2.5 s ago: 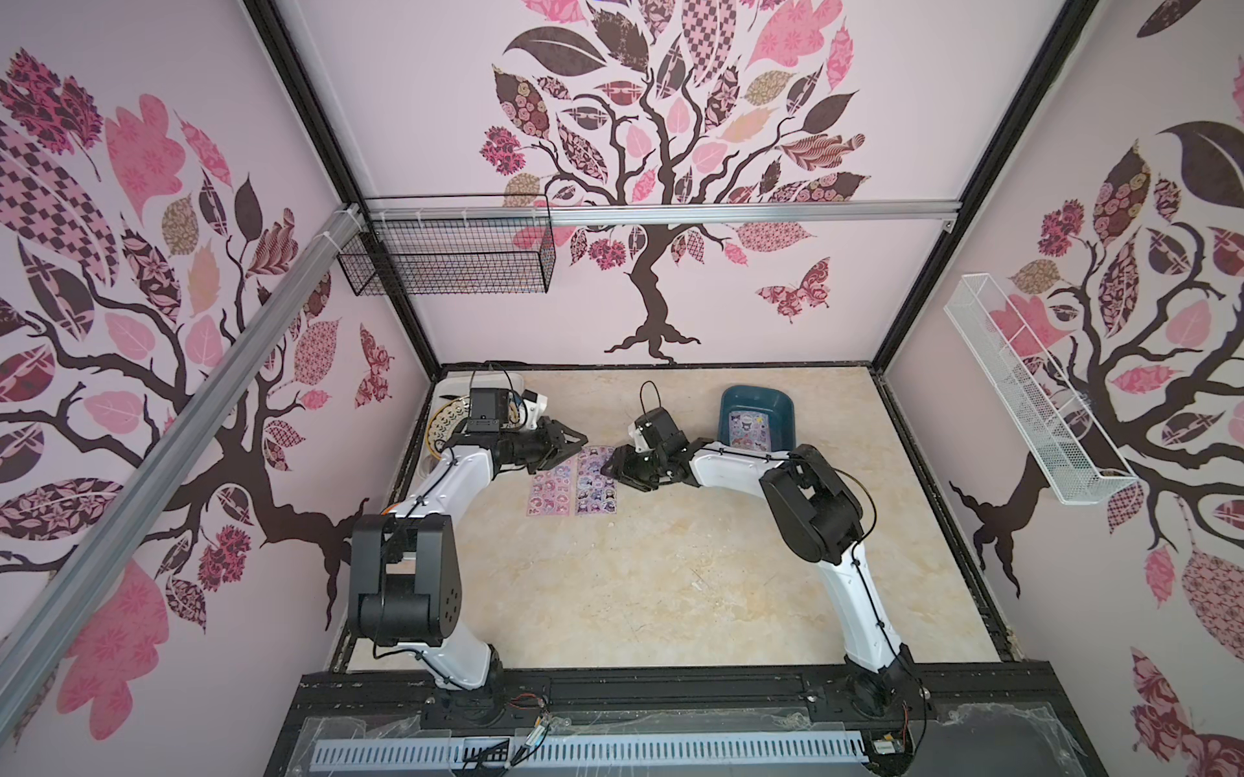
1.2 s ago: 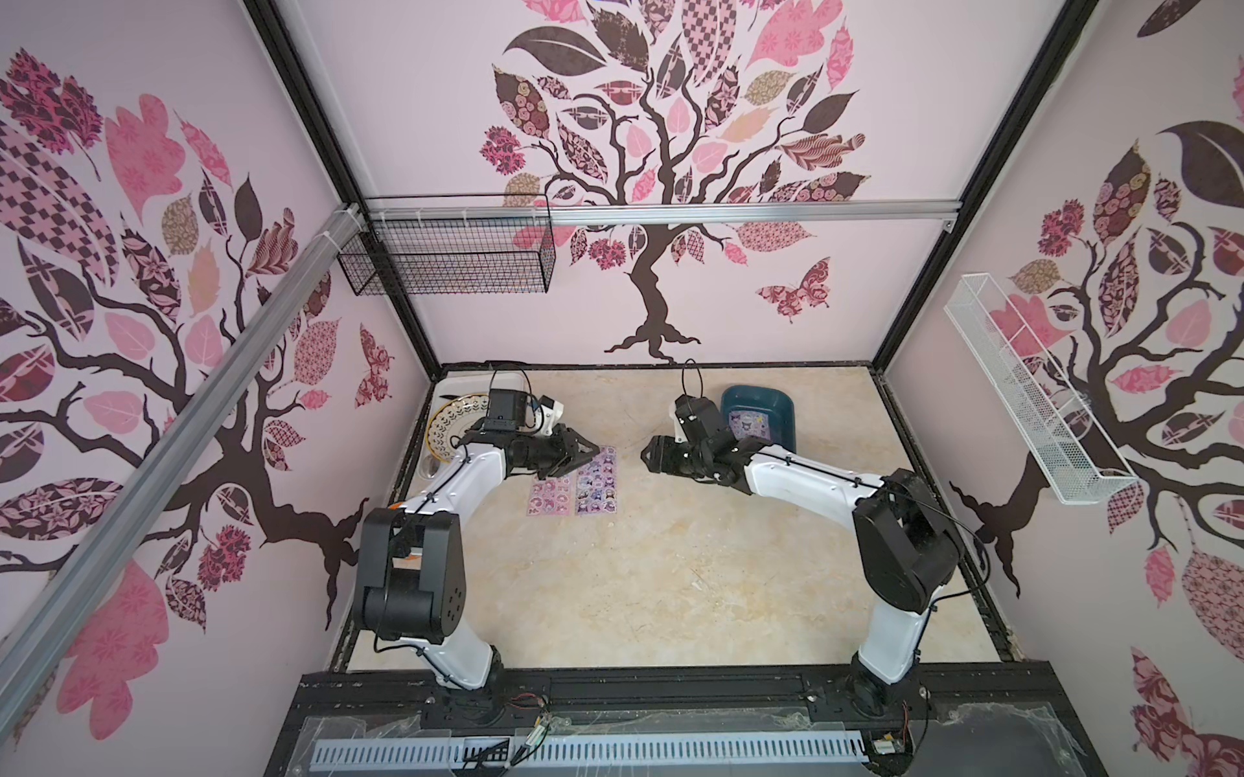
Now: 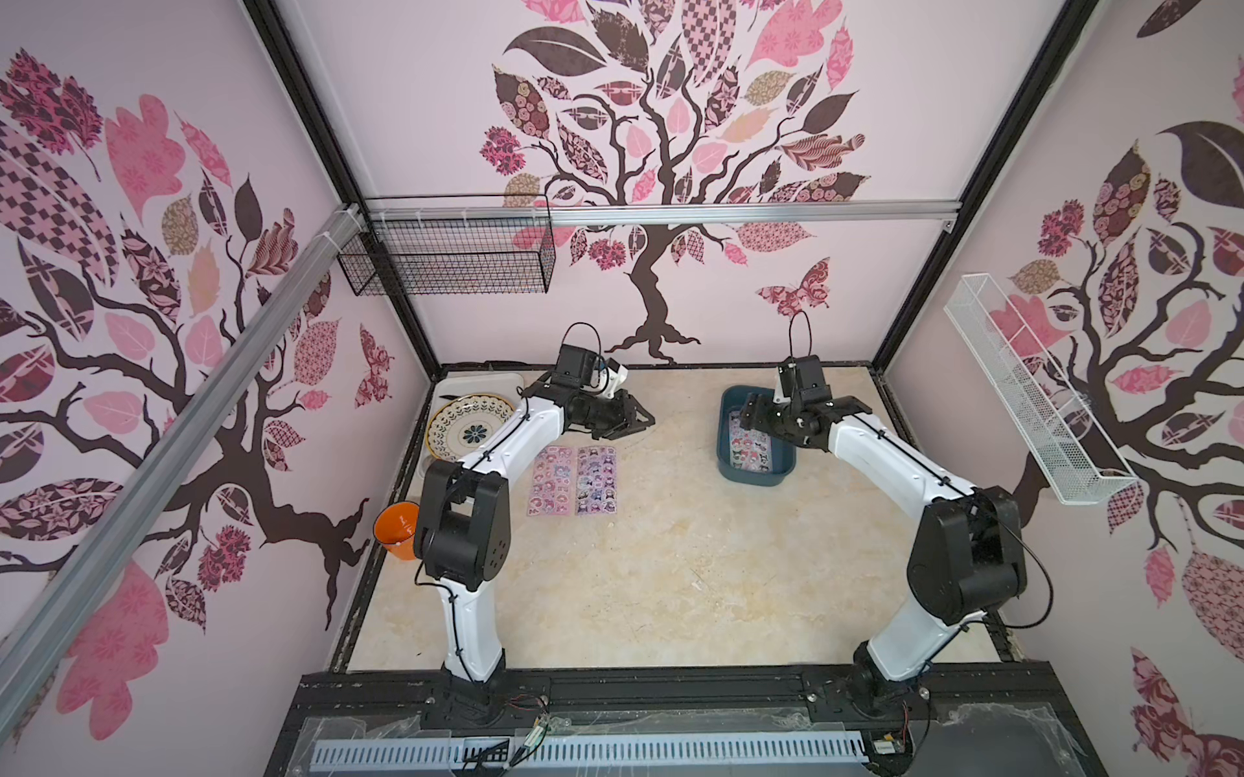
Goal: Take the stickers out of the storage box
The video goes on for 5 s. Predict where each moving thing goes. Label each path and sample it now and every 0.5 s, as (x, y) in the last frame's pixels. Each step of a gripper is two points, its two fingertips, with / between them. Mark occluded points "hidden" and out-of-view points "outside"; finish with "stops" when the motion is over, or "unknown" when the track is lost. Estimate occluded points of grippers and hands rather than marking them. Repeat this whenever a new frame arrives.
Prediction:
purple cartoon sticker sheet: (748, 439) (748, 439) (748, 439) (748, 439) (750, 439) (750, 439) (750, 438) (750, 436) (750, 434) (748, 423) (740, 410)
robot's right gripper: (739, 414)/(774, 425) (735, 428)/(773, 434) (734, 429)/(771, 433) (733, 435)/(770, 438) (735, 439)/(771, 441) (732, 441)/(766, 443) (739, 441)/(760, 442) (747, 431)/(764, 432) (751, 417)/(767, 419) (759, 405)/(773, 407) (746, 403)/(757, 405)

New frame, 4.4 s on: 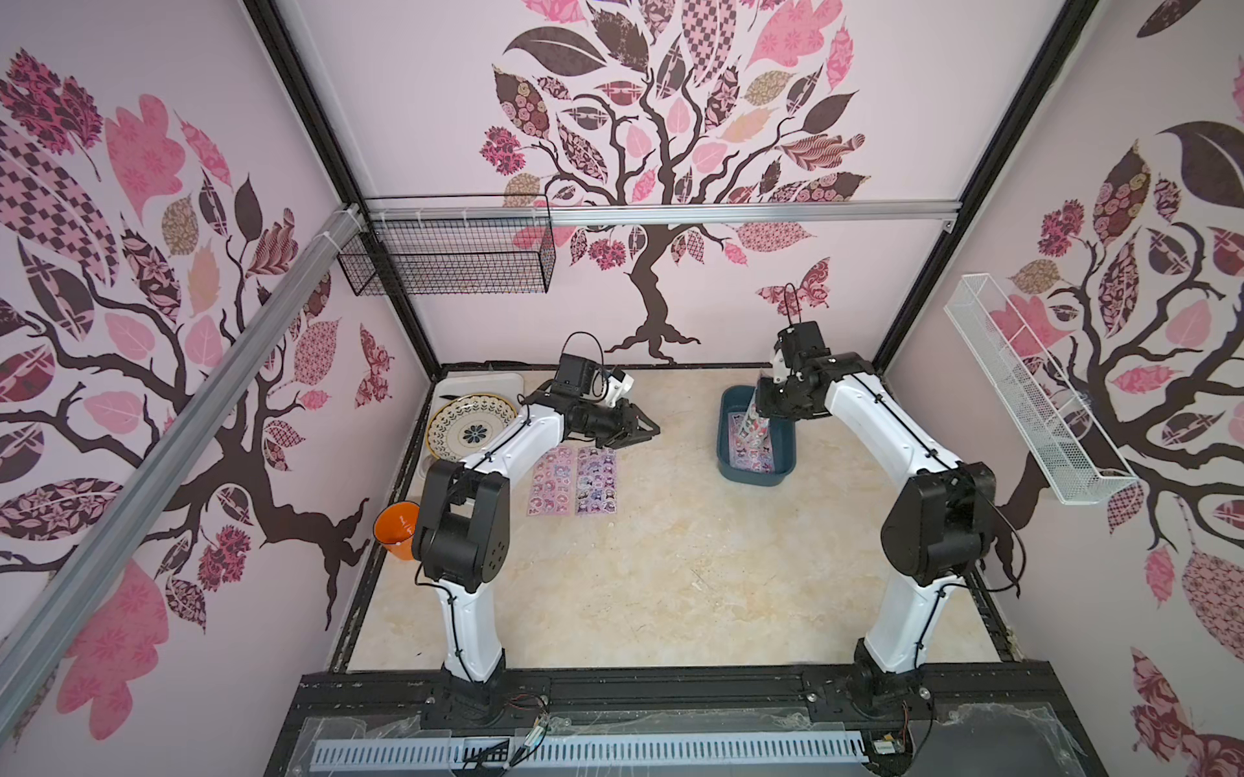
purple cartoon sticker sheet: (748, 425) (743, 410) (726, 414) (709, 418) (704, 420) (700, 422) (695, 425) (673, 401) (667, 385) (671, 387) (669, 395)
robot's left gripper: (651, 436)/(658, 431) (651, 422)/(659, 418) (660, 419)/(666, 415) (680, 423)/(685, 419) (693, 434)/(698, 430) (661, 415)/(667, 411) (696, 437)/(699, 436) (680, 418)/(680, 418) (670, 391)/(670, 391) (664, 395)/(664, 395) (661, 403)/(661, 402)
robot's right gripper: (758, 408)/(771, 410) (750, 404)/(762, 406) (722, 405)/(730, 409) (712, 414)/(719, 418) (705, 417)/(712, 422) (704, 422)/(711, 427) (698, 425)/(705, 430) (693, 415)/(710, 431) (661, 388)/(672, 412) (664, 377)/(672, 397) (675, 399)/(676, 400)

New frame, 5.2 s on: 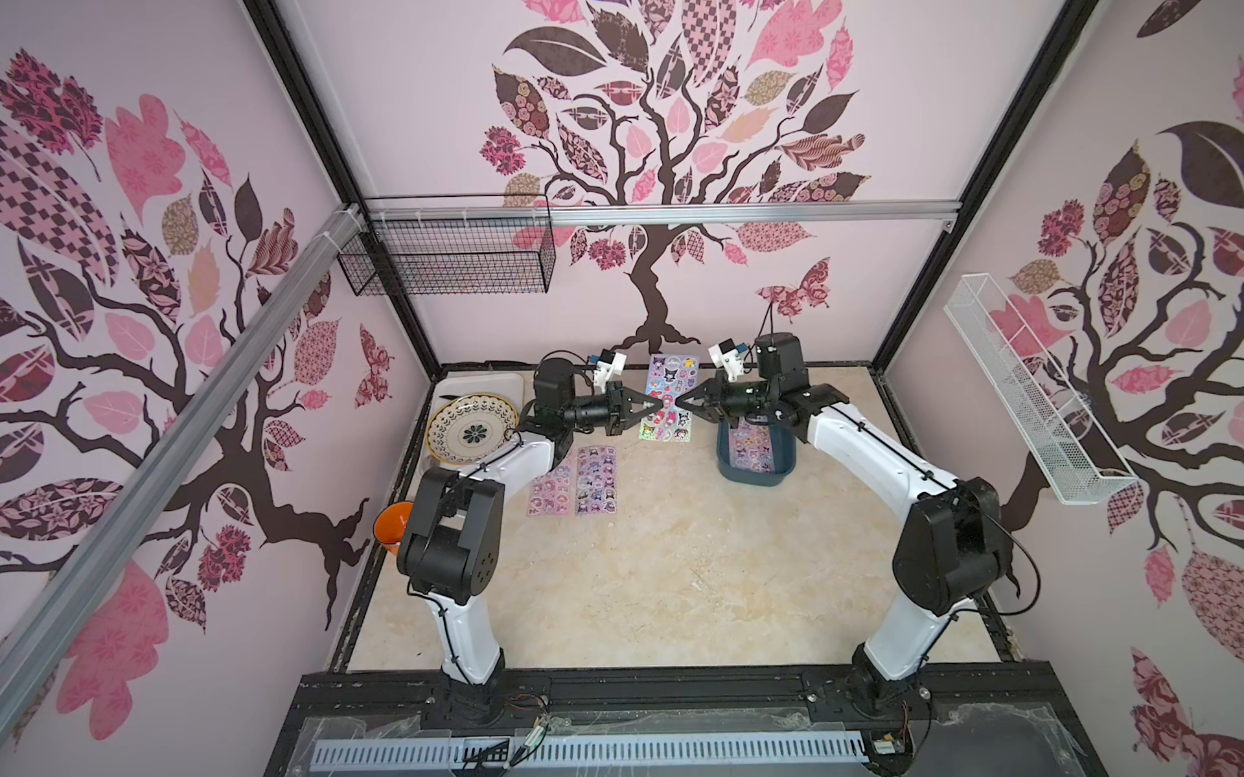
purple cartoon sticker sheet: (669, 398) (675, 403) (666, 446) (657, 472) (661, 478) (650, 476) (640, 476) stops
robot's left gripper: (661, 405)/(661, 404) (659, 411)/(662, 408) (628, 413)/(635, 407) stops
robot's right gripper: (677, 402)/(678, 402) (681, 408)/(682, 408) (666, 447)/(667, 448) (647, 474)/(648, 475) (667, 481)/(668, 481) (652, 482)/(653, 482) (647, 478)/(648, 478) (641, 479)/(644, 481) (638, 477)/(648, 481) (660, 476)/(675, 480) (715, 428)/(736, 435)

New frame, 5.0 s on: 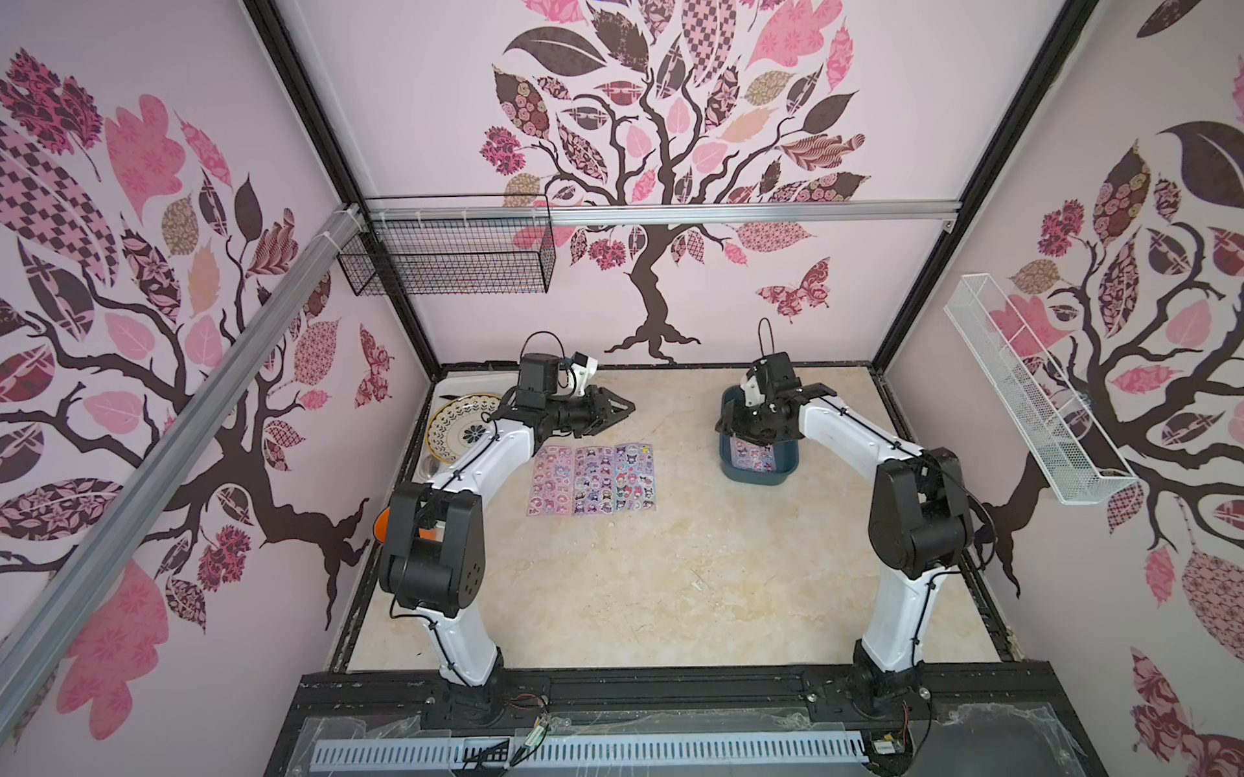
robot's right gripper: (715, 428)/(736, 435) (733, 427)/(770, 432) (736, 437)/(774, 441) (739, 438)/(772, 440) (735, 437)/(771, 440) (735, 436)/(773, 438) (735, 436)/(774, 437) (737, 437)/(777, 438) (743, 441)/(768, 442) (745, 440)/(762, 440) (747, 419)/(761, 420)

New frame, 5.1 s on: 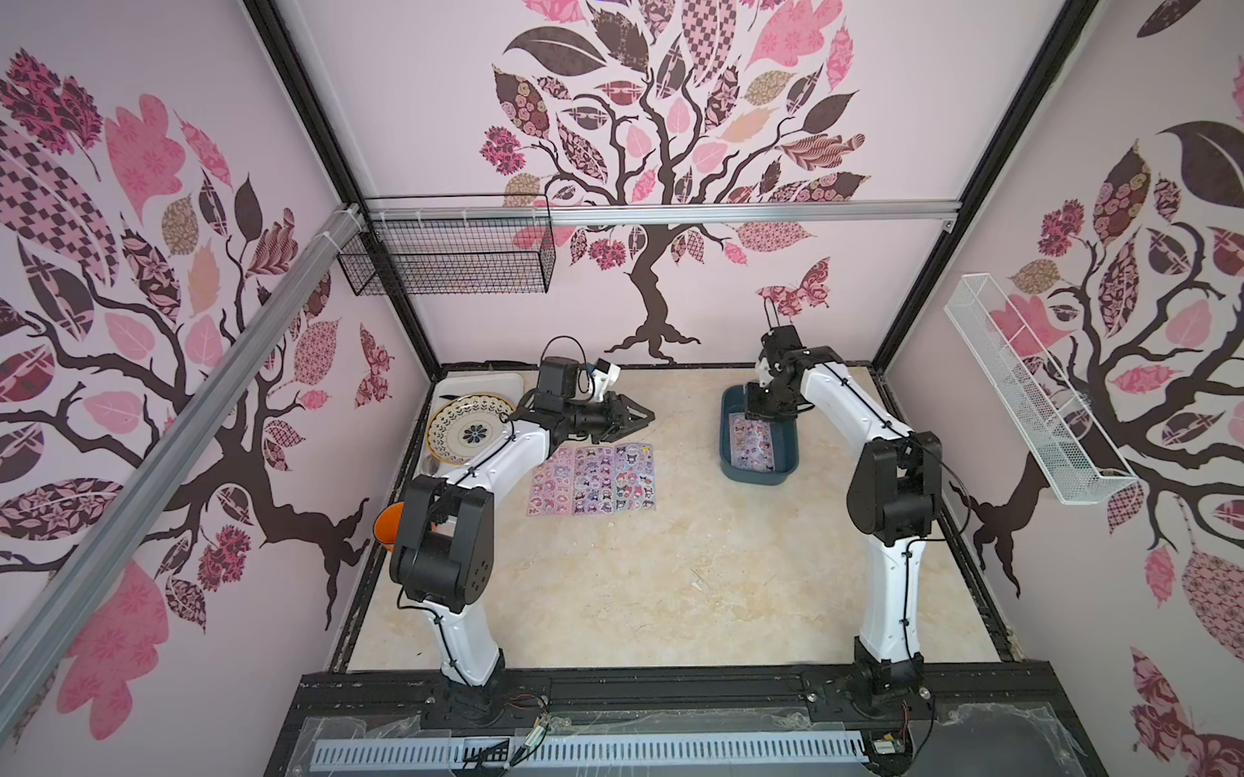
pink and lilac sticker sheet: (754, 420) (739, 411) (719, 413) (707, 414) (700, 416) (692, 419) (682, 422) (684, 415) (690, 399) stops
robot's left gripper: (648, 423)/(654, 417) (680, 433)/(686, 427) (689, 438)/(694, 432) (689, 438)/(694, 432) (688, 441)/(693, 435) (687, 441)/(693, 436) (690, 437)/(690, 437) (690, 426)/(690, 425) (700, 403)/(700, 402) (693, 406)/(693, 405) (685, 409)/(685, 409)
robot's right gripper: (747, 416)/(761, 418) (728, 409)/(741, 414) (710, 411)/(719, 419) (696, 407)/(704, 416) (687, 408)/(695, 416) (680, 411)/(688, 420) (677, 412)/(689, 423) (710, 393)/(725, 418) (701, 375)/(705, 403) (700, 376)/(702, 397) (702, 393)/(703, 396)

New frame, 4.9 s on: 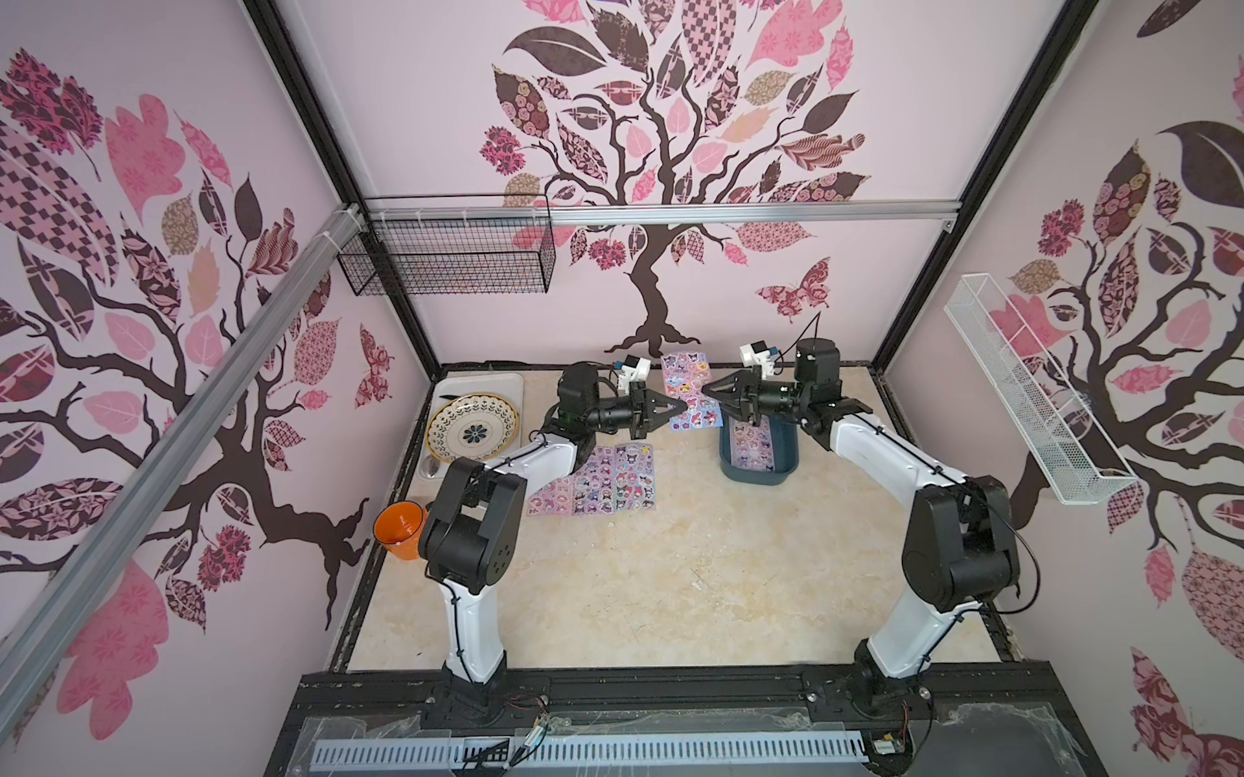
pink and lilac sticker sheet: (690, 390) (690, 406) (671, 455) (676, 462) (681, 470) stops
robot's left gripper: (685, 408)/(686, 407) (673, 428)/(677, 422) (628, 433)/(633, 425) (627, 441)/(633, 434) stops
robot's right gripper: (701, 390)/(703, 397) (702, 409)/(702, 409) (673, 452)/(674, 452) (694, 483)/(694, 484) (697, 477)/(697, 477) (692, 478)/(692, 478) (688, 478)/(693, 481) (683, 478)/(693, 483) (689, 461)/(706, 466) (747, 417)/(771, 424) (752, 424)/(790, 427)

